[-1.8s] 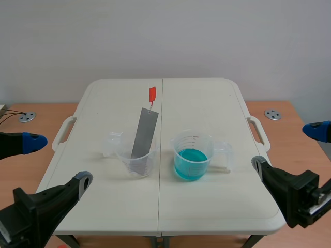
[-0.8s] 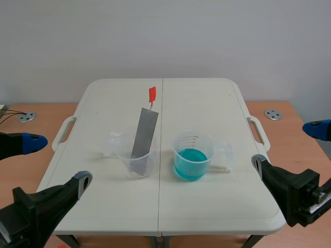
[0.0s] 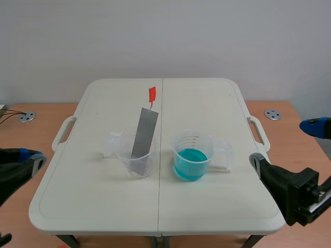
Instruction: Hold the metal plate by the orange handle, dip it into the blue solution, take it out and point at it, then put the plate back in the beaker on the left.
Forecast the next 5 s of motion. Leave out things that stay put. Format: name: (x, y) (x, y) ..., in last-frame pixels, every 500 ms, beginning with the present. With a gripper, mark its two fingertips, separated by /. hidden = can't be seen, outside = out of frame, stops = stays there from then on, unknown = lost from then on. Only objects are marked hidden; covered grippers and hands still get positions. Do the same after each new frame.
metal plate with orange handle: (144, 136) (144, 136) (144, 136) (144, 136) (144, 136) (144, 136) (144, 136) (144, 136) (139, 136) (133, 137) (130, 134)
robot's left gripper: (42, 161)/(42, 161) outside outside outside outside outside outside outside outside outside outside
robot's right gripper: (262, 156)/(308, 128) (231, 135)/(275, 109) (193, 113)/(235, 98) (172, 99)/(212, 91) (154, 101)/(189, 97) (136, 91)/(171, 89) (123, 96)/(158, 96) (127, 96)/(153, 96) (127, 93)/(139, 93) (122, 100)/(122, 100) (114, 101)/(114, 100)

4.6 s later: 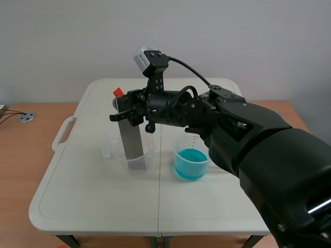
metal plate with orange handle: (131, 137) (130, 134) (128, 130) (125, 118) (123, 99) (135, 79) (165, 76) (192, 74) (201, 73) stops
robot's left gripper: outside outside outside outside outside outside outside outside (41, 122)/(41, 122) (129, 133)/(129, 133) (158, 125)/(158, 125)
robot's right gripper: (119, 102)/(119, 102) (114, 101)/(114, 101) (110, 100)/(110, 99) (108, 77)/(108, 77) (102, 53)/(102, 52) (117, 22)/(118, 22) (158, 17)/(158, 16) (192, 17)/(193, 17) (199, 16)/(199, 16) stops

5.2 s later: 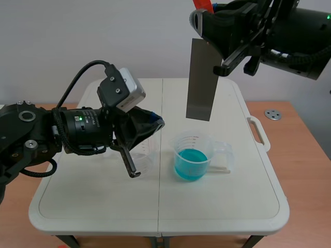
metal plate with orange handle: (202, 75) (203, 76) (203, 76) (203, 77) (204, 83) (205, 93) (200, 110) (194, 126) (192, 141) (191, 144) (191, 144)
robot's left gripper: (162, 126)/(162, 126) (168, 123)/(168, 123) (166, 118)/(166, 118) (106, 109)/(106, 109) outside outside outside outside outside outside outside
robot's right gripper: (199, 17)/(199, 17) (199, 19)/(199, 19) (199, 20)/(199, 19) (199, 20)/(199, 20) (201, 30)/(201, 29) (201, 44)/(201, 44) (196, 67)/(196, 67) (189, 86)/(189, 86) (184, 107)/(184, 107) (183, 114)/(183, 113) (183, 114)/(183, 114)

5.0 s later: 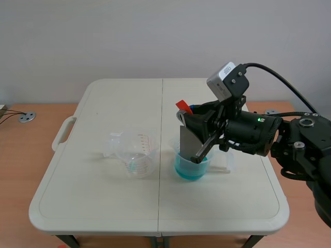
metal plate with orange handle: (191, 144) (191, 144) (191, 144) (191, 144) (191, 141) (190, 128) (192, 113) (198, 95) (197, 91) stops
robot's left gripper: outside outside outside outside outside outside outside outside outside (44, 134)/(44, 134) (125, 134)/(125, 134)
robot's right gripper: (183, 114)/(183, 114) (183, 113)/(183, 113) (183, 113)/(183, 113) (183, 113)/(183, 112) (182, 112)/(183, 111) (186, 94)/(187, 94) (185, 77)/(185, 77) (191, 46)/(191, 46) (190, 39)/(190, 39) stops

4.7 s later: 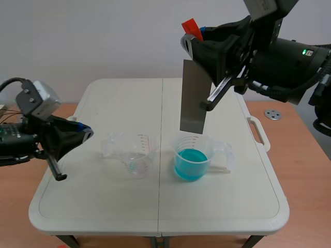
metal plate with orange handle: (195, 91) (195, 91) (196, 91) (196, 91) (195, 89) (194, 88) (183, 86) (154, 81) (126, 77) (115, 83) (114, 96)
robot's left gripper: (90, 135)/(90, 135) (141, 136)/(141, 136) (151, 135)/(151, 135) (157, 131)/(157, 131) (155, 130)/(155, 130) (47, 126)/(47, 126) outside outside outside outside outside
robot's right gripper: (190, 40)/(190, 40) (190, 40)/(190, 40) (190, 40)/(190, 40) (190, 40)/(190, 40) (190, 40)/(190, 40) (190, 40)/(190, 40) (177, 31)/(177, 30) (139, 19)/(139, 19) (102, 13)/(103, 13) (86, 26)/(86, 26) (90, 41)/(90, 41)

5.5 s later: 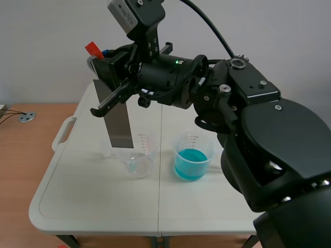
metal plate with orange handle: (114, 110) (119, 122) (124, 134) (128, 137) (132, 141) (121, 144) (113, 146) stops
robot's left gripper: outside outside outside outside outside outside outside outside outside outside outside/(44, 170)
robot's right gripper: (95, 61)/(96, 61) (101, 79)/(102, 79) (107, 98)/(107, 98) (113, 111)/(113, 111) (115, 111)/(119, 108) (116, 116)/(133, 106) (139, 112)/(158, 99) (152, 108)/(184, 88) (192, 106)/(229, 83) (206, 134)/(248, 108) (209, 151)/(256, 122)

